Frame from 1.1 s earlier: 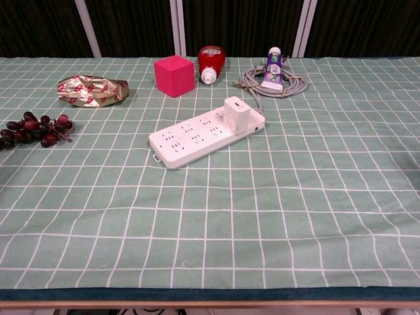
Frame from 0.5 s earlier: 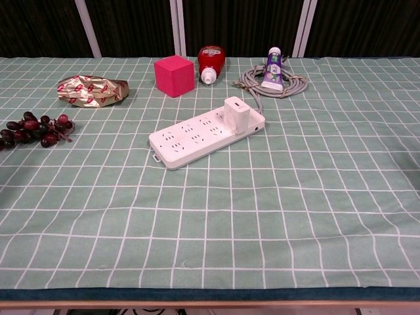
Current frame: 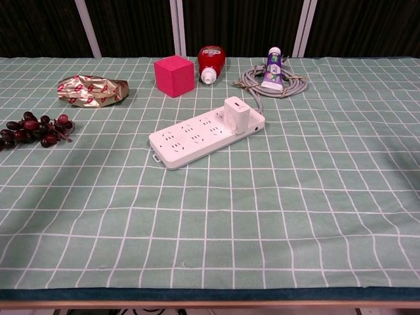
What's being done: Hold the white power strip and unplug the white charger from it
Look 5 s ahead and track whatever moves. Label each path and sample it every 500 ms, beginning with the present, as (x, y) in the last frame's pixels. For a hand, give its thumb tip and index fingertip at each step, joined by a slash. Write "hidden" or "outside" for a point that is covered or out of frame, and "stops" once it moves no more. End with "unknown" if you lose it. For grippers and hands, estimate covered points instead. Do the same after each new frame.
left robot hand: outside (91, 112)/(129, 68) (140, 147)/(174, 113) (155, 167)/(186, 139) (161, 174)/(192, 146) (165, 176)/(195, 147) stops
right robot hand: outside outside outside (372, 94)/(336, 24) (322, 99)/(283, 40) (282, 111)/(240, 63) (256, 124)/(217, 86) (244, 134)/(211, 103) (247, 134)/(219, 108) (248, 136)/(225, 111) (247, 132)/(227, 111)

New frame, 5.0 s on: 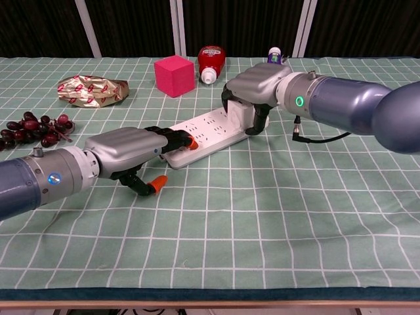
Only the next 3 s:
white charger: (241, 114) (242, 114) (240, 102) (245, 83) (264, 67) (337, 111) (375, 148)
left robot hand: (166, 177)/(197, 148) (167, 178)/(198, 148) (166, 179)/(197, 149) (163, 149)/(191, 115) (148, 96)/(173, 54) (61, 72)/(84, 13) (1, 93)/(20, 18)
right robot hand: (247, 132)/(227, 111) (248, 132)/(228, 110) (247, 121)/(227, 99) (253, 104)/(231, 79) (271, 90)/(249, 60) (338, 123)/(313, 86) (369, 146)/(338, 98)

